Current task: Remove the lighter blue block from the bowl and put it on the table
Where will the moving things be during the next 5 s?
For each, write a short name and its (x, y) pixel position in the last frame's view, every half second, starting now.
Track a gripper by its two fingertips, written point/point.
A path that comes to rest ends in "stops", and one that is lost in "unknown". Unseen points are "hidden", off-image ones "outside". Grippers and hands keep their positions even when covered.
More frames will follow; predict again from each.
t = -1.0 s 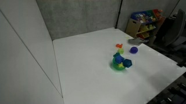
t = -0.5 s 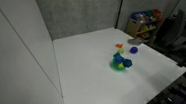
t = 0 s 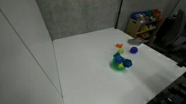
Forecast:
lighter blue block: (119, 60) (119, 60) (119, 60) (119, 60) (119, 60) (119, 60) (119, 60) (119, 59) (118, 58) (123, 56) (129, 53)
gripper: outside (185, 25)/(183, 27) (163, 35)/(157, 39) (146, 41)/(139, 45) (135, 45)/(128, 49) (127, 50)/(119, 54) (122, 54)/(115, 58) (121, 56)/(115, 60) (120, 57)/(116, 59) (121, 51)/(117, 53) (128, 48)/(124, 50)

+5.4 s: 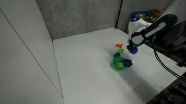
lighter blue block: (133, 51) (139, 54) (143, 56) stops
gripper: (135, 49)/(131, 51) (143, 52)/(139, 54) (145, 54)/(141, 57) (144, 53)/(138, 59) (140, 53)/(134, 58) (137, 47)/(129, 51) (136, 43)/(128, 47) (146, 36)/(137, 40) (160, 25)/(150, 28) (174, 24)/(164, 26) (178, 30)/(169, 33)

